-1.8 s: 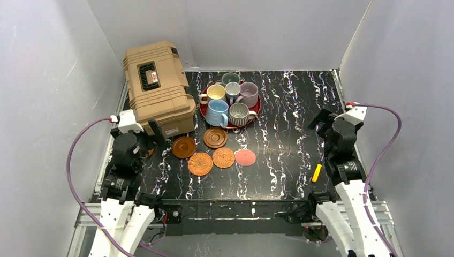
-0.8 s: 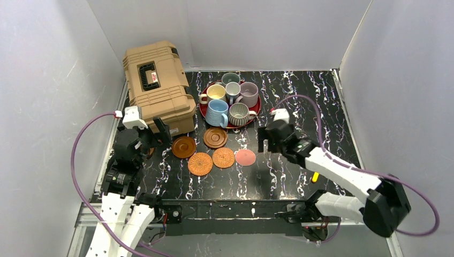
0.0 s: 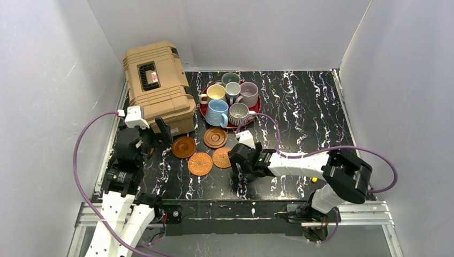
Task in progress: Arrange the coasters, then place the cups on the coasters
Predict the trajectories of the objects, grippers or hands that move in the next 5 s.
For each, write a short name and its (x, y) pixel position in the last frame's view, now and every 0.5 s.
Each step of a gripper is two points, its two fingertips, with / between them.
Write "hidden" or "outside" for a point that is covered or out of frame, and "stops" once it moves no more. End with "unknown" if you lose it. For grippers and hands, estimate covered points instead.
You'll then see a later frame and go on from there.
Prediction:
red round coaster: hidden hidden hidden hidden hidden (282, 142) (282, 140) (280, 135) (279, 127) hidden hidden
robot's right gripper: (236, 168)/(255, 162) (237, 166)/(256, 163) (237, 163)/(257, 160) (239, 158)/(259, 157) (266, 146)/(285, 150) (272, 143)/(291, 147) (271, 144)/(289, 146) (269, 141)/(285, 143) (271, 131)/(286, 133) (270, 116)/(283, 118) (271, 107)/(285, 109)

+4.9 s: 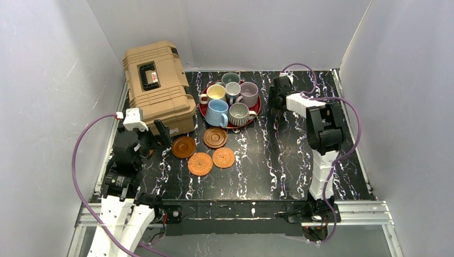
orange woven coaster: (223, 158) (223, 158) (223, 158) (223, 158) hidden hidden hidden (261, 153) stops
robot's right gripper: (271, 107)/(285, 109) (269, 112)/(286, 114) (261, 126)/(280, 125) (225, 155)/(244, 148) (213, 163)/(227, 157) (214, 162)/(227, 157) (235, 157)/(249, 154) (250, 148)/(270, 148) (253, 152)/(273, 152) (252, 159)/(271, 160) (253, 154)/(272, 157)

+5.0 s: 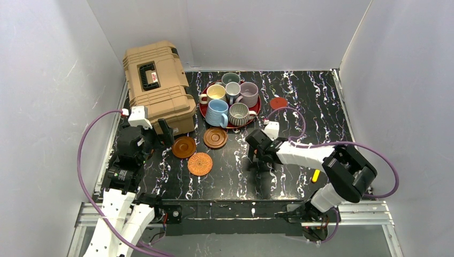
orange woven coaster: (264, 150) (274, 139) (281, 130) (283, 124) (284, 122) (284, 120) (283, 117) stops
robot's right gripper: (255, 152)/(274, 156) (269, 142)/(285, 147) (271, 133)/(287, 137) (274, 127)/(289, 131) (274, 124)/(289, 128) (274, 122)/(289, 126) (273, 119)/(288, 123) (271, 118)/(288, 122) (271, 124)/(290, 128) (225, 159)/(243, 152) (190, 179)/(204, 170)

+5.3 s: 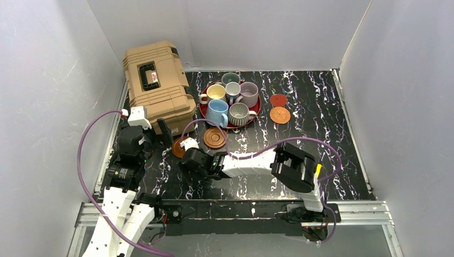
orange woven coaster: hidden hidden hidden (264, 151) (269, 149) (275, 146) (275, 146) (275, 145) (280, 144) (284, 139) (285, 137)
robot's right gripper: (186, 178)/(199, 170) (188, 176)/(202, 167) (211, 175)/(227, 168) (243, 159)/(260, 158) (259, 147)/(275, 149) (262, 141)/(281, 143) (268, 153)/(288, 156) (265, 157)/(284, 159) (268, 150)/(286, 154) (273, 144)/(290, 148) (274, 143)/(290, 146)

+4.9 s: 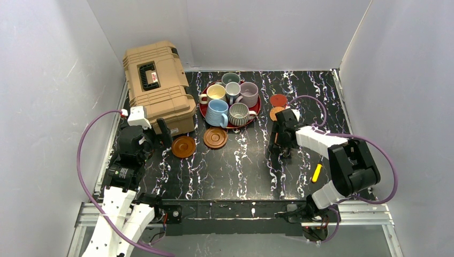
brown wooden coaster: (216, 137) (216, 137) (216, 137) (216, 137) (216, 137) (216, 137) (216, 137) (216, 138) (225, 146) (244, 157) (253, 160)
robot's left gripper: (148, 133)/(170, 129) (148, 133)/(170, 129) (148, 133)/(170, 129) (148, 133)/(170, 129) (155, 132)/(175, 130) (151, 132)/(172, 129) (153, 130)/(174, 128) stops
robot's right gripper: (274, 143)/(290, 146) (274, 142)/(290, 146) (274, 138)/(290, 141) (272, 140)/(291, 143) (264, 134)/(282, 136) (215, 147)/(229, 140) (202, 147)/(214, 140) (204, 146)/(216, 140) (211, 150)/(222, 145) (243, 163)/(257, 160) (250, 159)/(271, 157)

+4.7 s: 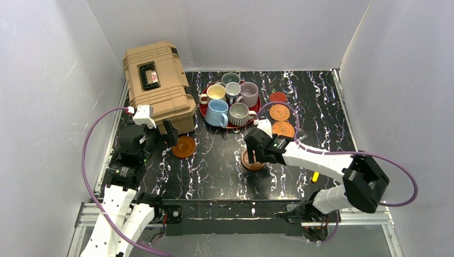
brown wooden coaster: (253, 160) (253, 160) (254, 160) (256, 160) (267, 160) (280, 160) (283, 159) (284, 157) stops
robot's left gripper: (157, 131)/(178, 129) (156, 131)/(177, 129) (156, 131)/(177, 129) (157, 131)/(177, 129) (157, 131)/(177, 129) (157, 131)/(178, 129) (157, 131)/(178, 129) (157, 131)/(178, 129) (157, 131)/(178, 129) (157, 131)/(178, 129) (172, 134)/(191, 136)
robot's right gripper: (253, 158)/(270, 155) (247, 162)/(267, 160) (237, 162)/(253, 159) (239, 162)/(252, 159) (257, 162)/(268, 161) (268, 158)/(279, 158) (270, 154)/(281, 155) (272, 151)/(282, 152) (272, 149)/(282, 151) (272, 149)/(283, 151) (271, 143)/(289, 146)

